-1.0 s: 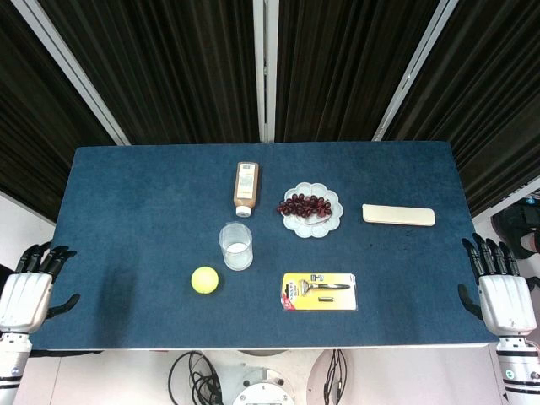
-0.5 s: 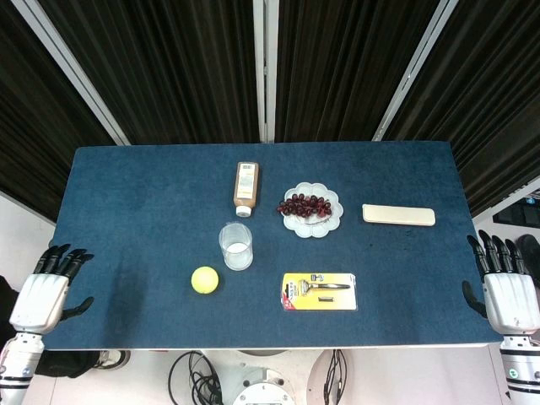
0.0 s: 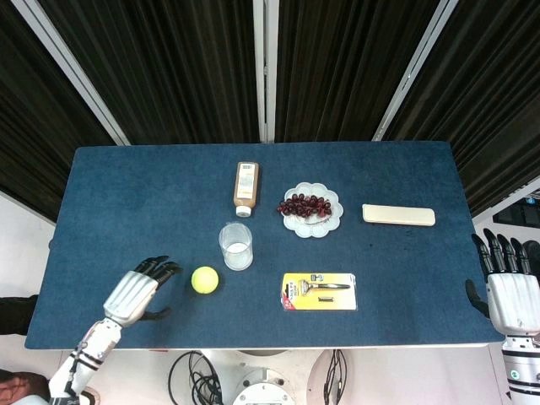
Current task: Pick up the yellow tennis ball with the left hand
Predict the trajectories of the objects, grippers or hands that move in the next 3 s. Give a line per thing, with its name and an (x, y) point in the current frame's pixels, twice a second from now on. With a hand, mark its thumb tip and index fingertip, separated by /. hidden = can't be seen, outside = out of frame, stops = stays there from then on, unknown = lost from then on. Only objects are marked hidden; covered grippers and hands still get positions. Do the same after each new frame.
yellow tennis ball: (205, 280) (209, 278) (214, 277) (211, 272) (203, 252) (207, 220) (240, 235)
left robot hand: (170, 310)/(181, 269) (199, 305)/(211, 267) (210, 299)/(221, 265) (211, 289)/(218, 260) (204, 270)/(208, 238) (211, 236)/(211, 204) (241, 251)/(246, 219)
right robot hand: (468, 282)/(473, 235) (476, 282)/(483, 235) (481, 281)/(489, 235) (484, 280)/(493, 234) (485, 279)/(494, 233) (484, 279)/(493, 233) (488, 278)/(498, 231)

